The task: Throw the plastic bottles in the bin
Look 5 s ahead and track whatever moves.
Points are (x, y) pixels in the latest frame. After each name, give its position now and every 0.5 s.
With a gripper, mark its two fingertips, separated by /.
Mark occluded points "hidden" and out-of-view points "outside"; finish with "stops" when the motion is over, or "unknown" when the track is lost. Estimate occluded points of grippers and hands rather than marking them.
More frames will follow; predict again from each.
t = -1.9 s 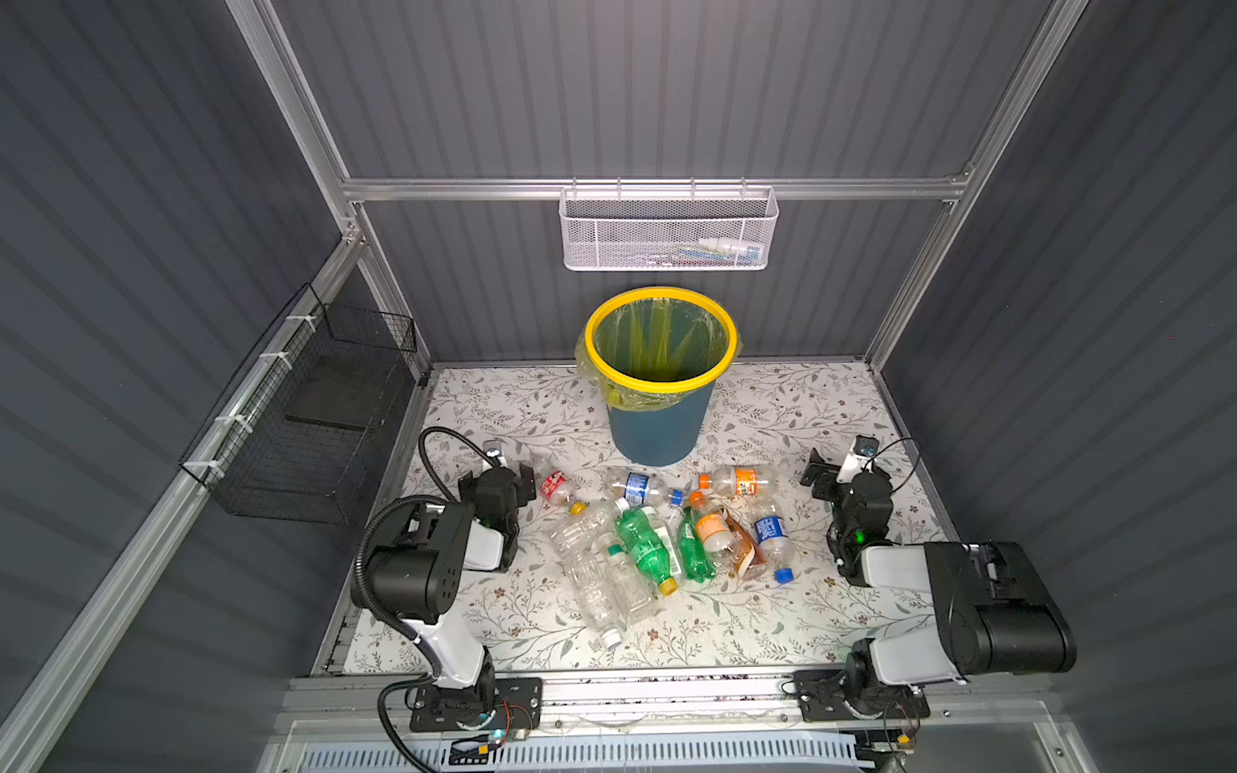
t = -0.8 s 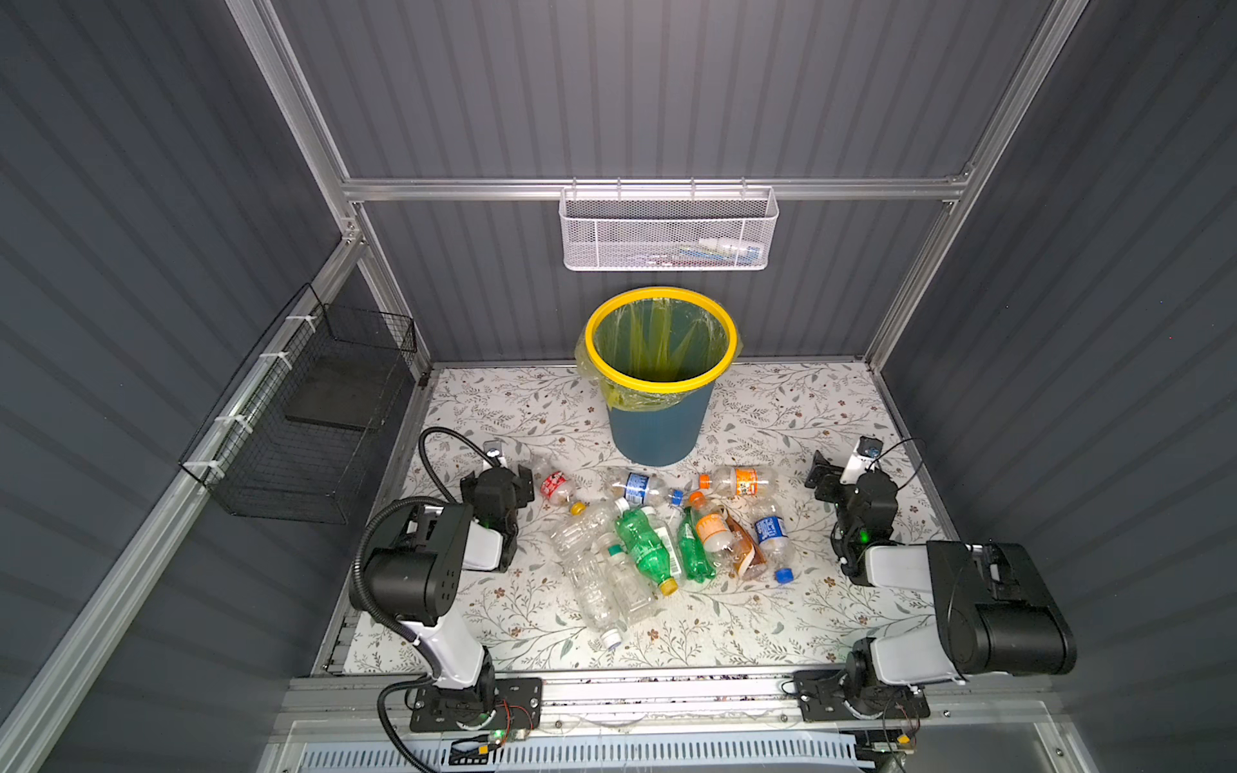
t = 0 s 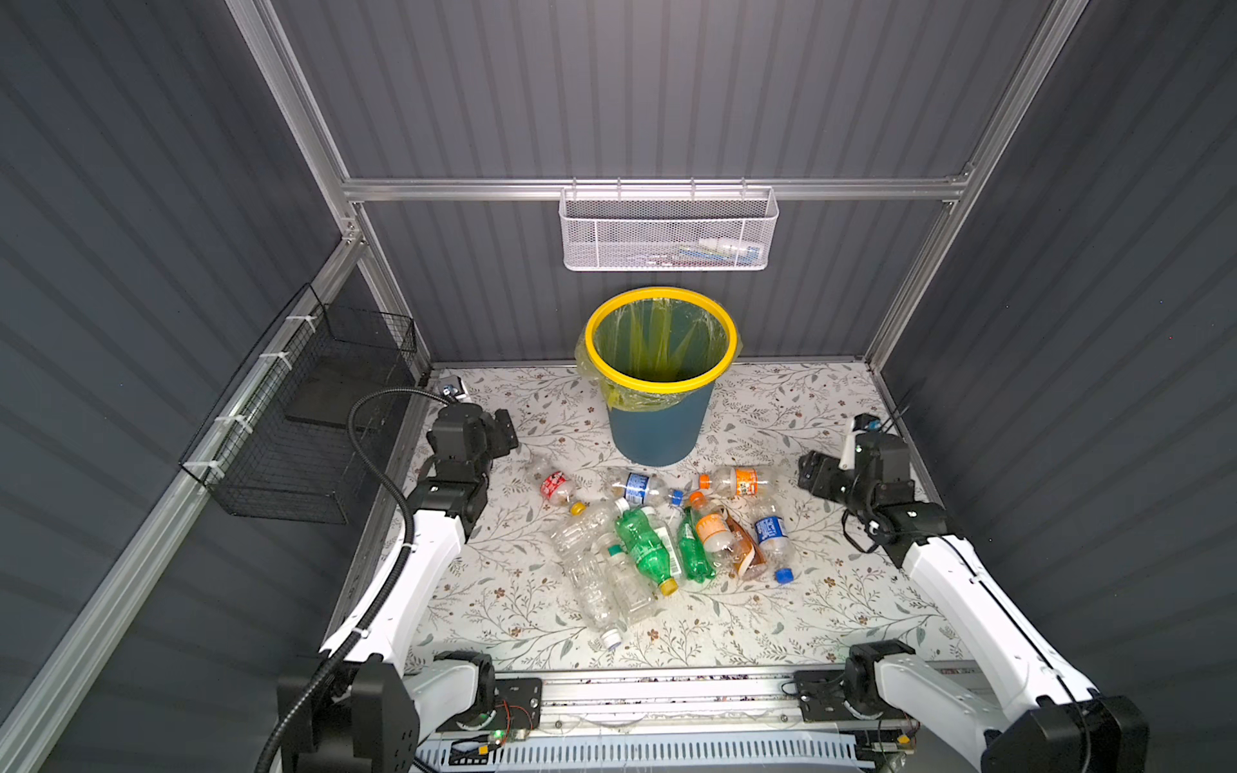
clear bottle with blue label and cap: (771, 537) (771, 537) (774, 536) (797, 515) (855, 425) (833, 257) hidden hidden hidden hidden hidden
left gripper: (489, 412)/(508, 412) (515, 432)/(530, 454) (527, 442)/(541, 471) (531, 441)/(544, 470) (535, 438)/(549, 467) (551, 441)/(567, 471) (553, 441)/(571, 470) (562, 443)/(578, 470) (562, 451)/(579, 472) (548, 486)/(573, 473) (541, 484)/(568, 466)
right gripper: (800, 483)/(808, 454) (768, 522)/(785, 500) (760, 532)/(783, 519) (781, 511)/(809, 507) (834, 425)/(868, 436) (808, 261)/(843, 277) (753, 323)/(746, 286) (808, 408)/(808, 381) (806, 426)/(804, 401) (801, 433)/(796, 410) (798, 435)/(790, 412)

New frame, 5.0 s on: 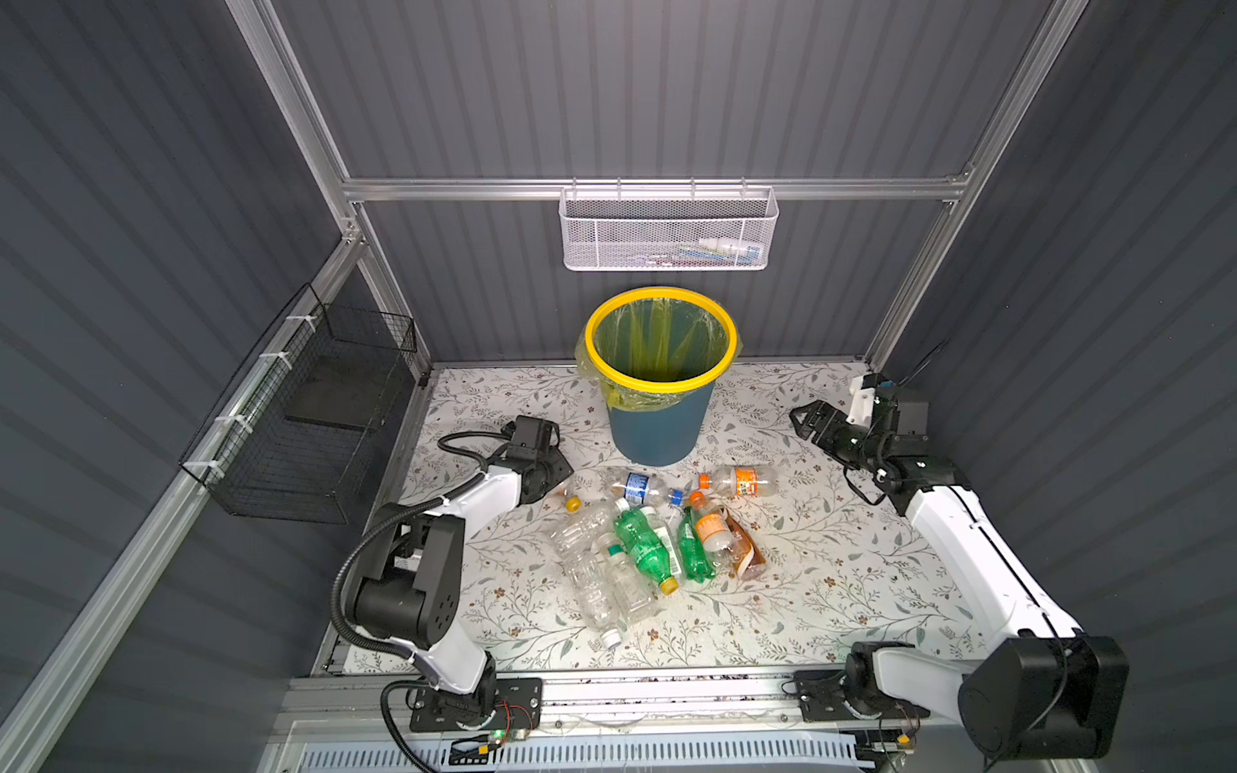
red-label bottle with yellow cap: (553, 479) (521, 425) (534, 269) hidden hidden hidden hidden hidden hidden hidden hidden
orange-label bottle with orange cap: (713, 530) (713, 530) (713, 530) (713, 530) (713, 530) (713, 530) (713, 529) (713, 526) (716, 512) (746, 465) (820, 381)
left gripper: (543, 487)/(570, 470) (513, 439)/(541, 418) (521, 294)/(557, 272) (515, 301)/(536, 313) (516, 349)/(527, 383) (527, 414)/(541, 442) (531, 436)/(547, 461) (529, 433)/(544, 459) (528, 431)/(543, 458) (530, 430)/(545, 457) (539, 422)/(555, 451)
right gripper: (798, 435)/(791, 412) (797, 436)/(787, 413) (793, 433)/(783, 410) (767, 461)/(758, 438) (736, 497)/(729, 473) (709, 533)/(711, 506) (701, 537)/(718, 512) (700, 533)/(721, 513) (704, 521)/(728, 506) (734, 480)/(762, 470) (802, 404)/(840, 405)

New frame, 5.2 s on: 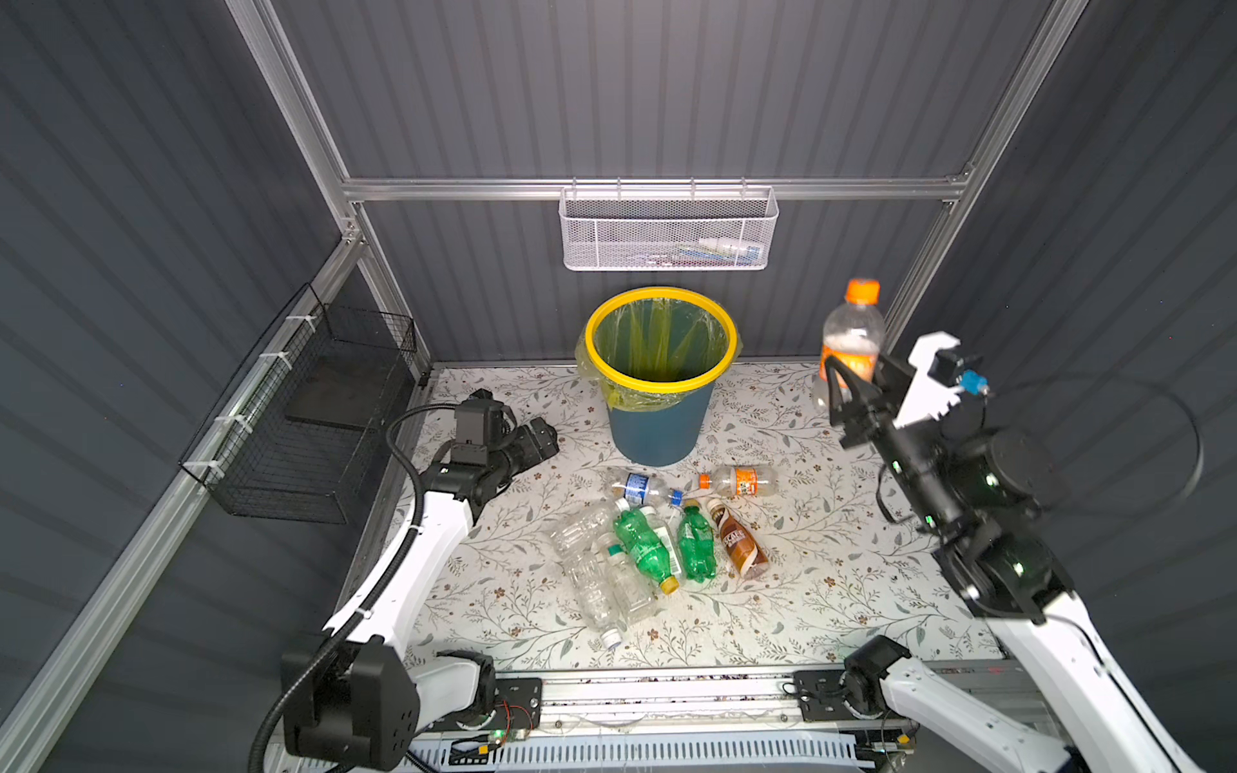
orange-label bottle with orange cap: (850, 348) (634, 359) hidden hidden hidden hidden hidden hidden hidden hidden hidden
large clear bottle with white cap: (593, 597) (593, 597) (593, 597) (593, 597) (591, 598) (581, 589) (563, 556) (527, 501) (560, 433) (667, 375) hidden
left gripper: (543, 419)/(559, 448) (530, 489)/(547, 516) (539, 524)/(557, 551) (582, 553)/(595, 580) (574, 600)/(605, 584) (566, 593)/(595, 577) (550, 569)/(579, 548) (520, 521)/(548, 498) (553, 416)/(571, 414) (657, 286)/(657, 321) (561, 355)/(567, 388)
right gripper: (829, 373)/(872, 379) (684, 356)/(678, 327) (742, 361)/(731, 327) (748, 379)/(740, 348) (755, 385)/(747, 355) (758, 394)/(750, 365) (758, 409)/(749, 380) (760, 418)/(752, 389) (767, 436)/(759, 406) (777, 466)/(767, 435) (733, 518)/(734, 490)

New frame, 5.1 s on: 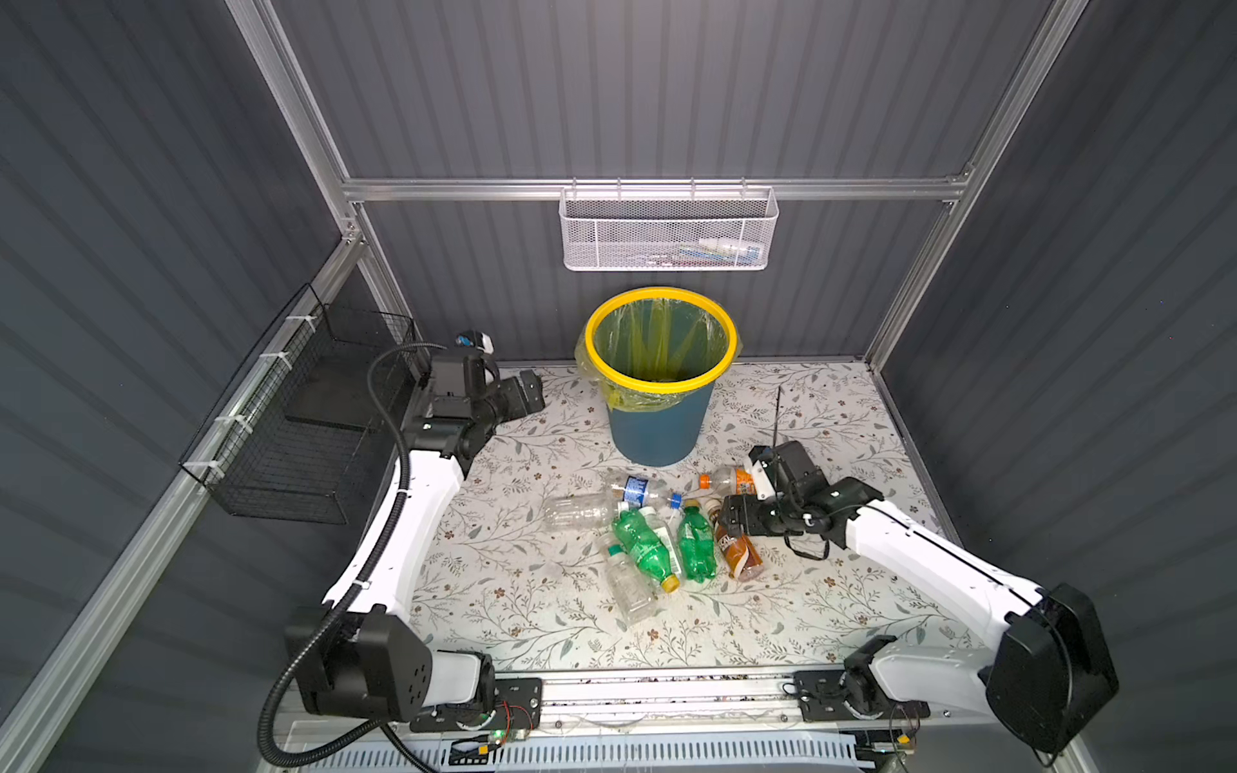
brown drink bottle: (736, 543) (738, 543) (742, 535) (760, 503) (821, 439) (804, 294) (675, 332) (649, 371) stops
left gripper: (535, 373)/(543, 406) (533, 405)/(541, 436) (535, 410)/(543, 441) (536, 411)/(544, 442) (540, 412)/(544, 445) (545, 432)/(544, 466) (563, 462)/(556, 497) (579, 484)/(565, 514) (589, 500)/(571, 527) (584, 504)/(575, 533) (574, 504)/(573, 535)
right gripper: (721, 531)/(725, 504) (720, 550)/(746, 535) (727, 547)/(756, 536) (746, 521)/(776, 516) (799, 461)/(837, 468) (778, 317)/(821, 328) (748, 329)/(752, 305) (784, 395)/(775, 362) (797, 417)/(787, 388) stops

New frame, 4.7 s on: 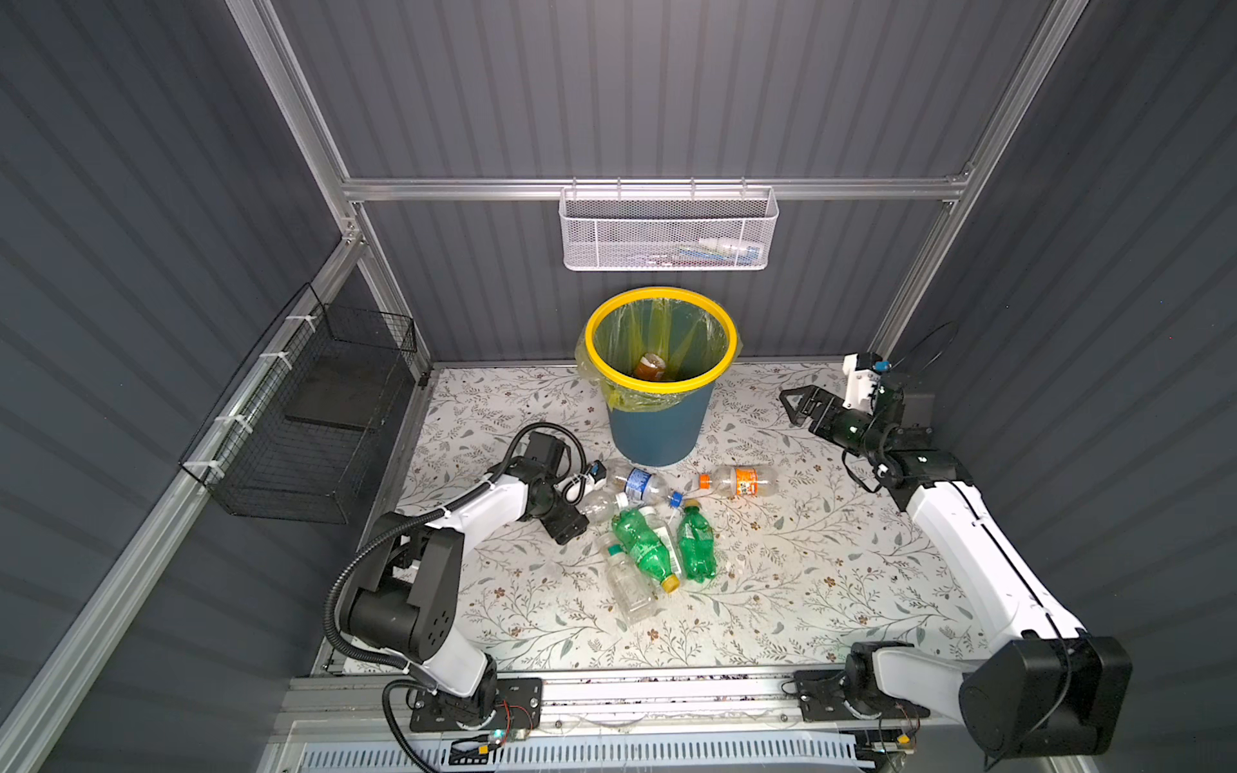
clear bottle with white cap: (584, 508) (588, 508) (587, 506) (584, 492) (548, 455) (493, 414) (515, 296) hidden hidden hidden hidden
left gripper: (578, 502)/(576, 533) (572, 504)/(573, 535) (571, 502)/(576, 532) (567, 490)/(578, 518) (531, 467)/(554, 484) (478, 433)/(515, 435) (501, 324)/(542, 321) (570, 290)/(586, 315) (552, 354)/(561, 371) (509, 410)/(528, 408) (499, 427)/(517, 423)
right gripper: (792, 423)/(781, 394) (794, 425)/(782, 397) (792, 425)/(781, 398) (791, 427)/(779, 400) (779, 437)/(765, 413) (764, 441)/(751, 417) (759, 442)/(746, 417) (752, 446)/(739, 422) (732, 470)/(717, 448) (693, 520)/(680, 502) (642, 549)/(659, 528)

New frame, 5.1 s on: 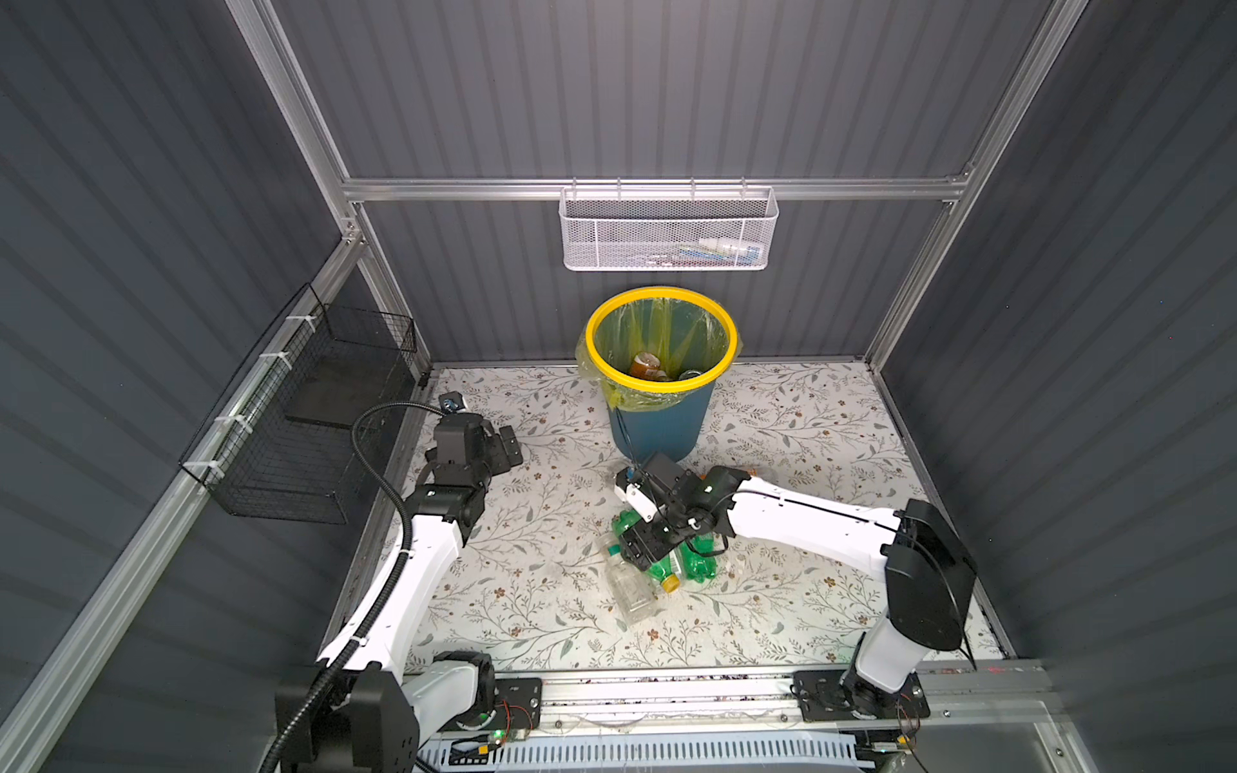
green bottle with yellow cap: (646, 547) (647, 543) (664, 521) (761, 473) (807, 381) (727, 274) (644, 373) stops
clear bottle with green cap: (630, 587) (630, 587) (630, 587) (630, 587) (630, 587) (630, 587) (630, 587) (630, 587) (626, 584) (613, 569) (590, 543)
left gripper: (497, 431)/(514, 427) (500, 428)/(518, 426) (510, 433)/(526, 435) (537, 437)/(543, 470) (584, 446)/(584, 481) (605, 485)/(605, 523) (628, 544)/(634, 567) (619, 591)/(649, 577) (612, 597)/(646, 586) (598, 583)/(629, 574) (576, 557)/(609, 549)
right gripper: (628, 557)/(653, 535) (632, 555)/(657, 537) (652, 530)/(678, 515) (746, 473)/(777, 479) (788, 387)/(825, 400) (730, 281)/(757, 283) (734, 376)/(717, 342) (757, 404)/(742, 370) (761, 414)/(749, 383) (761, 424)/(749, 395) (758, 452)/(748, 427)

